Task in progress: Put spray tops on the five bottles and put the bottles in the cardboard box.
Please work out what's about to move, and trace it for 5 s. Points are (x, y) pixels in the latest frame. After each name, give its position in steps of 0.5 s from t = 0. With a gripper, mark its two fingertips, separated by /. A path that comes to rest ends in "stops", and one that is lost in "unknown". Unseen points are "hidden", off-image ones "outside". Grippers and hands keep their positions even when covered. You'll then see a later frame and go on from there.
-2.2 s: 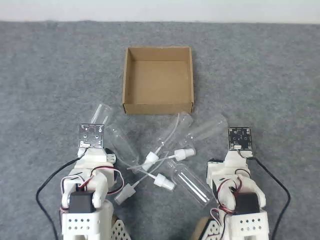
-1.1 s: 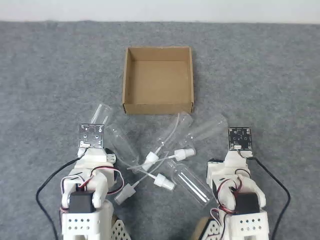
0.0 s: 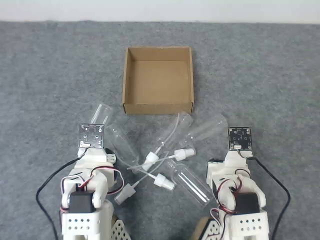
right gripper: (222, 167)/(229, 167) (221, 167)/(227, 167) (220, 167)/(226, 167) (219, 168)/(225, 167) (222, 165)/(228, 165) (228, 152)/(234, 150) (229, 145)/(236, 142) (229, 139)/(238, 135) (219, 144)/(230, 137) (203, 157)/(216, 146) (186, 169)/(202, 155)

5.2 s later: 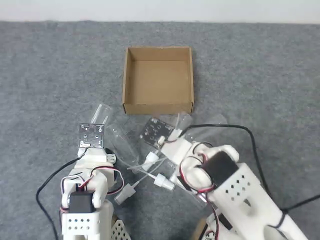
right gripper: (179, 175)/(196, 159) (175, 174)/(195, 158) (172, 181)/(192, 164) (171, 183)/(192, 167) (171, 185)/(192, 168) (171, 185)/(192, 168) (172, 185)/(192, 169) (171, 184)/(192, 167) (172, 185)/(192, 168) (174, 185)/(194, 169) (176, 185)/(195, 169)

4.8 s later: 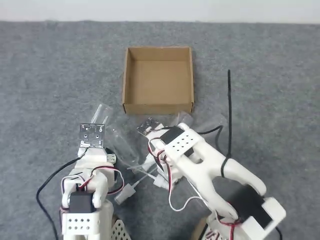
clear plastic bottle: (190, 183) (190, 183) (190, 183) (190, 182) (188, 178) hidden hidden (191, 155) (188, 145) (182, 129) (183, 135)
right gripper: (175, 185)/(194, 169) (177, 185)/(195, 170) (179, 185)/(194, 172) (177, 185)/(193, 171) (176, 180)/(192, 165) (181, 172)/(198, 158) (184, 168)/(202, 153) (174, 153)/(195, 137) (165, 136)/(187, 120) (161, 124)/(183, 109) (166, 136)/(188, 119)

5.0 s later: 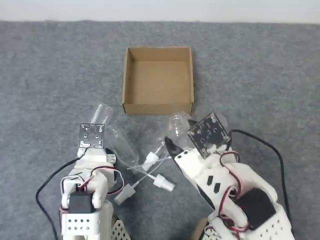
clear plastic bottle: (183, 135) (183, 138) (184, 134) (187, 132) (187, 132) (187, 131) (189, 129) (196, 124) (209, 120) (228, 115) (252, 113)
left gripper: (99, 159)/(104, 159) (99, 159)/(104, 159) (99, 159)/(104, 159) (100, 160)/(105, 160) (100, 158)/(105, 158) (98, 150)/(103, 151) (97, 139)/(102, 140) (96, 127)/(101, 128) (109, 139)/(114, 141) (128, 146)/(135, 151) (153, 147)/(162, 156)
right gripper: (166, 136)/(188, 119) (166, 140)/(189, 123) (168, 135)/(190, 119) (171, 130)/(194, 116) (171, 130)/(194, 116) (172, 129)/(194, 115) (174, 126)/(197, 113) (181, 121)/(205, 110) (195, 114)/(220, 106) (215, 104)/(242, 101) (240, 99)/(267, 102)

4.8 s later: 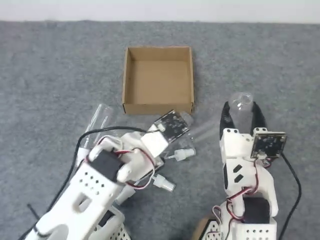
clear plastic bottle: (240, 113) (270, 112) (274, 112) (278, 113) (278, 113) (278, 113) (278, 113) (278, 113) (278, 113) (269, 112) (255, 110)
clear plastic bottle: (206, 130) (206, 130) (206, 130) (206, 130) (206, 131) (206, 134) (208, 134) (209, 134) (210, 137) (211, 140) (212, 143)
left gripper: (143, 149)/(151, 157) (169, 145)/(178, 156) (175, 145)/(184, 157) (182, 144)/(190, 158) (178, 146)/(186, 160) (178, 147)/(183, 161) (180, 149)/(183, 162) (180, 153)/(183, 164) (180, 148)/(185, 156) (179, 143)/(185, 150) (176, 140)/(182, 147)
right gripper: (227, 101)/(254, 101) (259, 97)/(286, 103) (264, 97)/(291, 104) (268, 97)/(295, 104) (268, 97)/(295, 104) (268, 97)/(295, 104) (268, 97)/(295, 104) (268, 97)/(295, 104) (268, 97)/(295, 104) (259, 97)/(286, 103) (243, 97)/(270, 99)

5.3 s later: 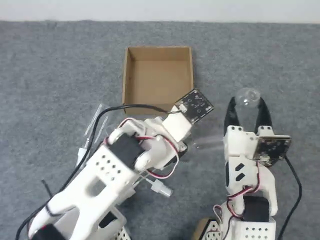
clear plastic bottle: (246, 109) (231, 111) (216, 112) (204, 116) (199, 118) (193, 121) (183, 125) (172, 129) (163, 134) (158, 140) (152, 148)
white spray top with tube: hidden hidden (161, 119) (139, 105) (128, 102) (125, 104) (121, 103) (111, 103) (97, 105) (92, 104) (86, 104)
left gripper: (174, 138)/(181, 145) (167, 126)/(176, 132) (160, 114)/(172, 120) (136, 99)/(151, 102) (124, 94)/(141, 96) (120, 95)/(138, 97) (114, 95)/(133, 97) (102, 98)/(123, 96) (84, 102)/(108, 96) (74, 101)/(100, 92) (69, 101)/(93, 91)
right gripper: (234, 97)/(261, 97) (218, 101)/(244, 98) (202, 105)/(228, 98) (190, 111)/(214, 103) (184, 114)/(208, 104) (179, 117)/(202, 106) (170, 123)/(191, 110) (159, 128)/(179, 114) (149, 135)/(169, 118) (144, 142)/(162, 124) (138, 152)/(154, 132)

